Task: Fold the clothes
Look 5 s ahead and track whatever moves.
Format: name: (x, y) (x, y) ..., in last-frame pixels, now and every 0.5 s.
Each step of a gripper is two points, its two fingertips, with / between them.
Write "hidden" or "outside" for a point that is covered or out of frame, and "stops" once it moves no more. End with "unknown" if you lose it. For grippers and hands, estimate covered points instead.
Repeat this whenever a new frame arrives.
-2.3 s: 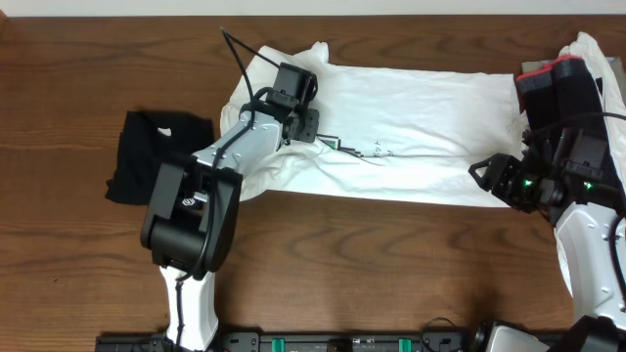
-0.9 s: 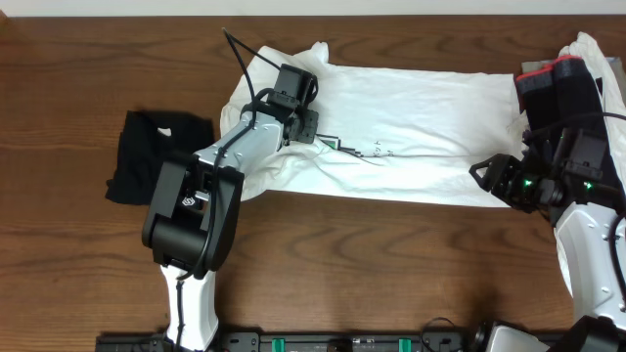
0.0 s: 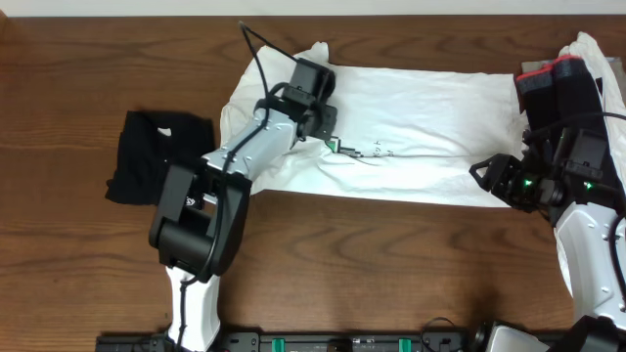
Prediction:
robot's left gripper: (325, 117)/(326, 118) (330, 113)/(331, 114) (345, 120)/(346, 120) (352, 124)/(355, 125) (276, 131)/(314, 142) (237, 167)/(263, 168) (258, 169)/(259, 170) (261, 148)/(262, 148) (237, 139)/(264, 158) (211, 150)/(248, 162) (227, 168)/(251, 175)

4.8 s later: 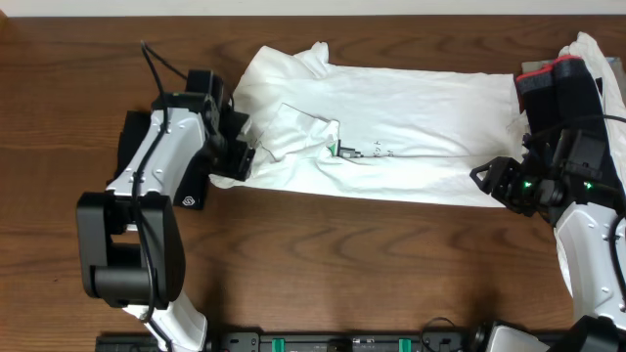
white printed t-shirt: (368, 130) (368, 130) (368, 129) (369, 129) (369, 129) (369, 129) (372, 130) (381, 132) stops
robot's left gripper: (222, 166)/(249, 174) (238, 172)/(254, 179) (237, 164)/(240, 166) (236, 157)/(237, 157) (236, 159)/(237, 160) (236, 159)/(237, 160) (236, 159)/(237, 160) (237, 159)/(238, 160) (237, 159)/(238, 160) (234, 156)/(239, 158) (233, 150)/(248, 155)
robot's right gripper: (472, 173)/(488, 184) (472, 173)/(488, 184) (472, 173)/(488, 184) (482, 191)/(500, 203) (504, 171)/(524, 183) (500, 162)/(520, 174) (508, 172)/(508, 172) (526, 179)/(527, 180) (520, 171)/(526, 175) (481, 184)/(482, 185) (416, 159)/(420, 159)

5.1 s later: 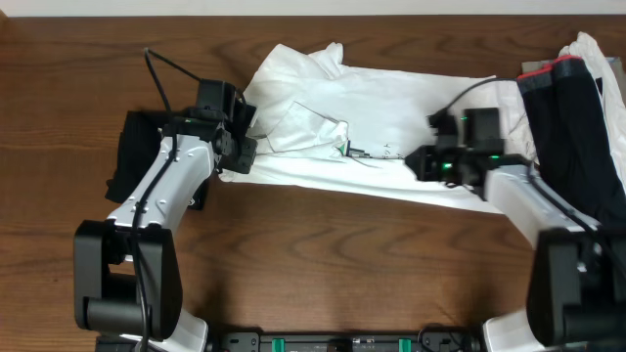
white printed t-shirt: (380, 132) (380, 132) (379, 130) (376, 131) (370, 132) stops
robot's left gripper: (235, 150)/(250, 155) (277, 162)/(284, 165) (284, 172)/(287, 173) (274, 170)/(279, 173) (265, 167)/(277, 172) (253, 165)/(269, 171) (299, 156)/(311, 160) (311, 177)/(320, 180) stops
robot's right gripper: (404, 162)/(407, 162) (391, 170)/(393, 170) (406, 155)/(409, 155) (418, 164)/(423, 165) (403, 189)/(406, 189) (417, 209)/(420, 209) (403, 176)/(405, 176) (381, 177)/(382, 177) (382, 162)/(383, 162) (404, 156)/(406, 156) (436, 154)/(439, 155)

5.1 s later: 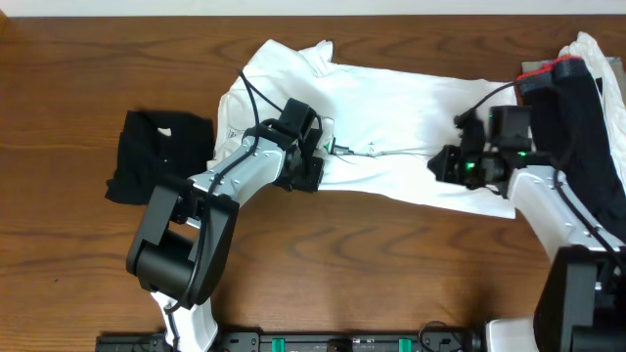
robot's right gripper: (429, 164)/(431, 165) (417, 166)/(418, 166) (425, 156)/(425, 156) (434, 144)/(436, 145) (438, 170)/(438, 170) (436, 157)/(436, 157) (442, 142)/(442, 142) (487, 169)/(491, 172) (486, 172)/(486, 172) (492, 156)/(492, 156) (471, 165)/(471, 165)

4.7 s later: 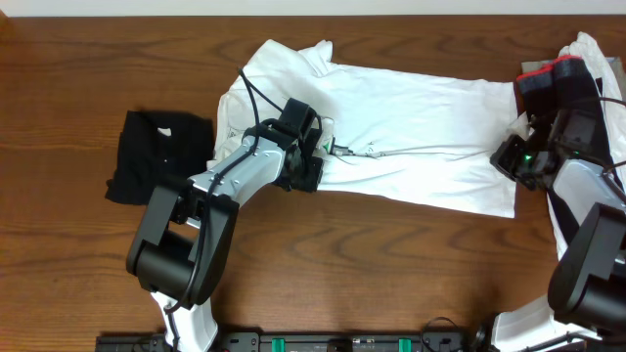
robot's left gripper: (307, 179)/(317, 181) (307, 179)/(317, 181) (307, 179)/(317, 181) (307, 179)/(317, 181) (306, 180)/(316, 183) (329, 153)/(341, 157) (308, 159)/(321, 162) (278, 169)/(290, 172) (257, 174)/(268, 176) (250, 169)/(263, 171) (310, 160)/(320, 161)
robot's right gripper: (493, 156)/(493, 156) (434, 163)/(434, 163) (372, 167)/(372, 167) (367, 165)/(367, 165) (384, 143)/(384, 143) (378, 148)/(378, 148) (409, 174)/(409, 174) (428, 186)/(428, 186) (446, 205)/(446, 205) (465, 213)/(465, 213) (413, 152)/(413, 152)

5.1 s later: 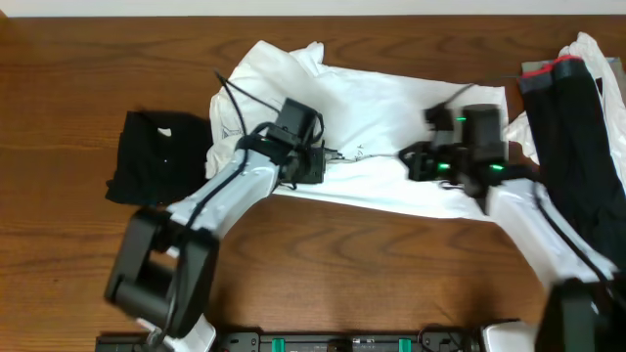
white printed t-shirt: (357, 135) (357, 135) (357, 135) (358, 134) (358, 135) (358, 135) (358, 135) (381, 148) (385, 151) (384, 153) (374, 155)
robot's left gripper: (311, 170)/(320, 171) (310, 181)/(317, 180) (309, 182)/(316, 181) (306, 183)/(314, 183) (255, 159)/(274, 158) (239, 164)/(260, 164) (240, 163)/(260, 163) (239, 163)/(261, 163) (236, 178)/(261, 178) (241, 198)/(242, 198) (214, 213)/(247, 214)
robot's right gripper: (392, 157)/(392, 157) (350, 171)/(350, 171) (356, 160)/(356, 160) (379, 144)/(379, 144) (444, 154)/(453, 157) (444, 212)/(465, 222) (472, 218)/(472, 218) (517, 231)/(517, 231) (492, 205)/(508, 214) (489, 193)/(509, 204) (481, 179)/(500, 188)

